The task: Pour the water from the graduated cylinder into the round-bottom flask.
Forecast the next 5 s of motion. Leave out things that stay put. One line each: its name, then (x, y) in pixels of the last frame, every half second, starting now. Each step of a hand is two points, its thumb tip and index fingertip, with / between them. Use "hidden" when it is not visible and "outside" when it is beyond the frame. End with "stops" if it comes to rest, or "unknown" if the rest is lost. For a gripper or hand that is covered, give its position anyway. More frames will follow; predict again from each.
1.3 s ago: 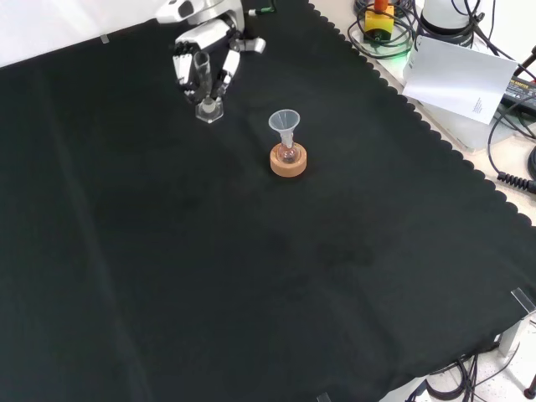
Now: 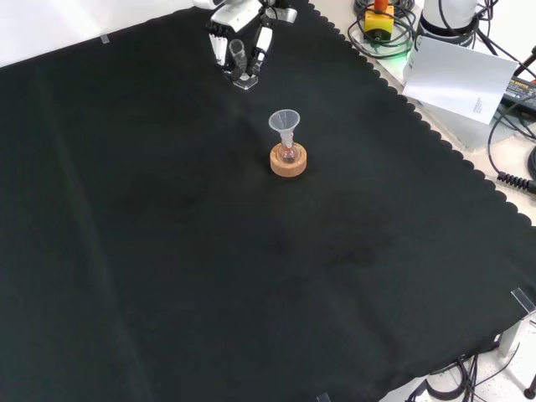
clear graduated cylinder: (241, 64) (257, 69) (270, 70) (273, 63) (275, 60) (274, 67) (273, 74) (275, 77) (279, 81) stops
white five-fingered robot hand: (252, 70)/(234, 75) (268, 78)/(249, 82) (281, 83)/(262, 86) (286, 72)/(267, 79) (288, 68)/(269, 77) (287, 73)/(268, 84) (286, 78)/(268, 90) (287, 80)/(269, 94) stops

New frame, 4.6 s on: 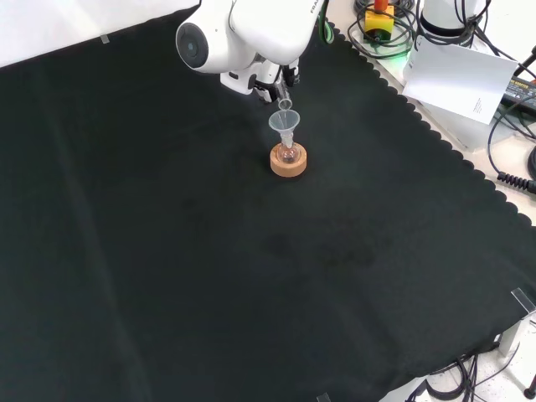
clear graduated cylinder: (280, 81) (279, 81) (278, 80) (278, 80) (277, 80) (277, 80) (277, 80) (277, 80) (277, 79) (273, 75) (265, 67)
white five-fingered robot hand: (291, 82)/(272, 98) (289, 80)/(271, 96) (289, 78)/(270, 94) (288, 76)/(269, 92) (287, 75)/(269, 90) (287, 74)/(269, 90) (287, 74)/(269, 90) (287, 74)/(269, 90) (287, 74)/(269, 89) (284, 74)/(266, 87) (277, 72)/(257, 82)

